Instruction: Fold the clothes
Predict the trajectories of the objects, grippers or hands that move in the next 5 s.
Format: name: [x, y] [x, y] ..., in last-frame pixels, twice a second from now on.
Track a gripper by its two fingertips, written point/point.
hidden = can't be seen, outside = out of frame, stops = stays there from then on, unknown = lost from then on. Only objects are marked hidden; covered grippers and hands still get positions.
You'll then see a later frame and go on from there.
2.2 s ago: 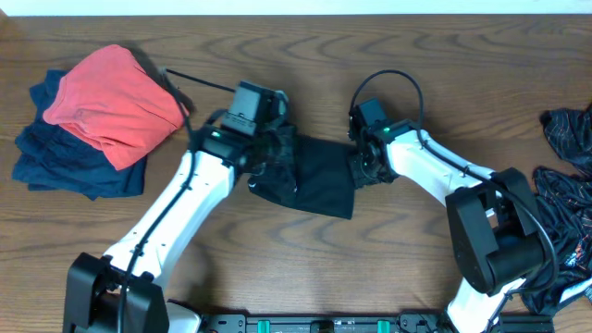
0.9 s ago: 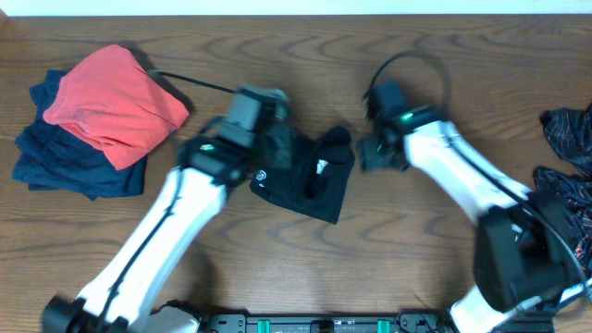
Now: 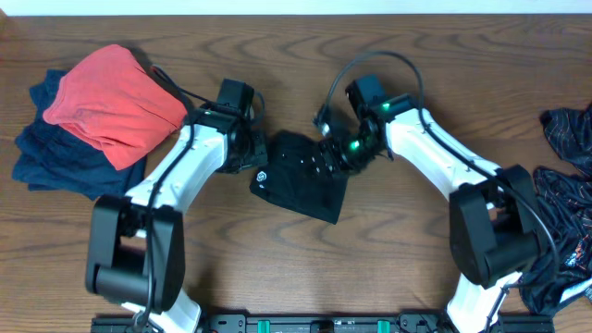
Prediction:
black shirt with white logo: [302, 176] [302, 176] [303, 175] [306, 173] [306, 173] [305, 173] [312, 166] stops
robot's left gripper: [245, 163]/[265, 159] [243, 172]/[263, 168] [232, 187]/[253, 183] [251, 116]/[276, 115] [258, 154]/[281, 154] [256, 194]/[270, 193] [250, 180]/[267, 177] [270, 169]/[290, 168] [284, 180]/[304, 180] stops
robot's right gripper: [304, 181]/[323, 180] [339, 182]/[365, 175] [365, 154]/[396, 147] [317, 137]/[342, 132] [308, 196]/[329, 194] [339, 151]/[362, 149] [351, 152]/[375, 152] [317, 186]/[333, 183] [352, 195]/[356, 195] [344, 186]/[361, 185] [341, 167]/[356, 167]

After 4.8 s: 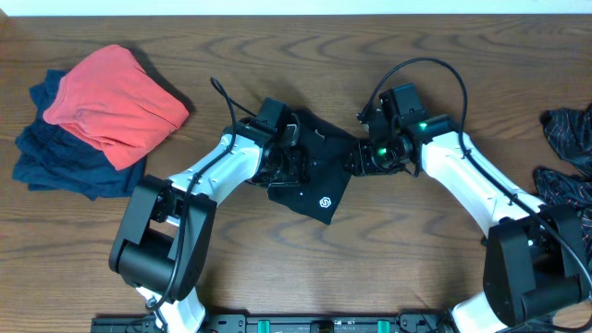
black shirt with white logo: [313, 166] [312, 166] [313, 165] [311, 164] [304, 161] [299, 159] [300, 159] [307, 152] [309, 149] [270, 121] [171, 89]
robot's left gripper: [284, 180]/[304, 180] [284, 180]/[304, 180] [285, 180]/[306, 180] [285, 186]/[305, 180] [237, 158]/[273, 145] [235, 141]/[273, 133] [251, 139]/[289, 136] [257, 132]/[294, 130] [288, 129]/[303, 129] [260, 104]/[262, 103] [145, 71]/[147, 70]
robot's right gripper: [343, 166]/[359, 165] [333, 174]/[343, 174] [350, 180]/[350, 180] [347, 159]/[349, 159] [363, 135]/[380, 134] [311, 171]/[316, 168] [311, 183]/[319, 179] [317, 172]/[332, 167] [318, 173]/[332, 168] [346, 135]/[369, 129] [382, 124]/[409, 119]

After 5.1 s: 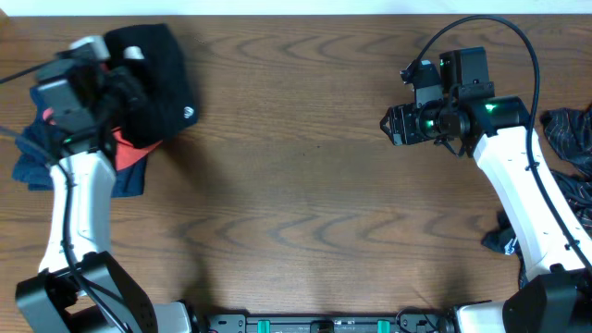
black shirt with white logo: [151, 83] [104, 106] [102, 116] stops
robot's left gripper: [125, 72]/[127, 71] [55, 115]/[66, 106] [0, 125]/[29, 92] [92, 86]/[118, 69] [115, 106]/[142, 88] [106, 68]/[139, 57] [203, 106]/[245, 106] [169, 142]/[220, 144] [144, 182]/[202, 182] [150, 214]/[204, 214] [150, 218]/[205, 219]
robot's right gripper: [383, 124]/[410, 119] [384, 125]/[411, 120] [384, 128]/[411, 123] [384, 128]/[411, 123] [384, 130]/[412, 125] [381, 129]/[414, 123] [380, 113]/[423, 106] [401, 114]/[447, 111] [425, 140]/[478, 143] [429, 210]/[481, 214] [429, 216]/[481, 220]

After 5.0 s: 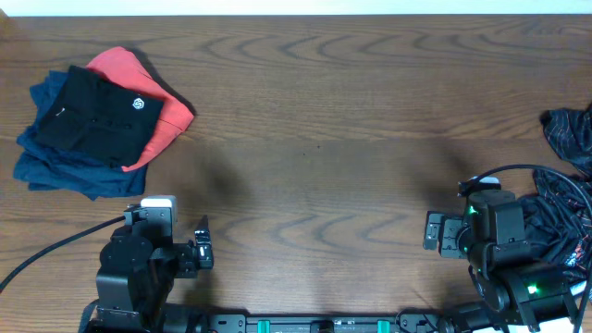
robot's left gripper: [150, 218]/[205, 219] [150, 218]/[205, 219] [150, 218]/[205, 219] [151, 218]/[205, 219] [151, 218]/[205, 219] [150, 218]/[205, 219] [150, 218]/[205, 219] [141, 224]/[194, 218] [146, 193]/[196, 185] [153, 191]/[201, 186] [153, 191]/[202, 186]
robot's right gripper: [429, 216]/[481, 220] [439, 218]/[493, 223] [443, 202]/[498, 202] [429, 186]/[481, 183] stops

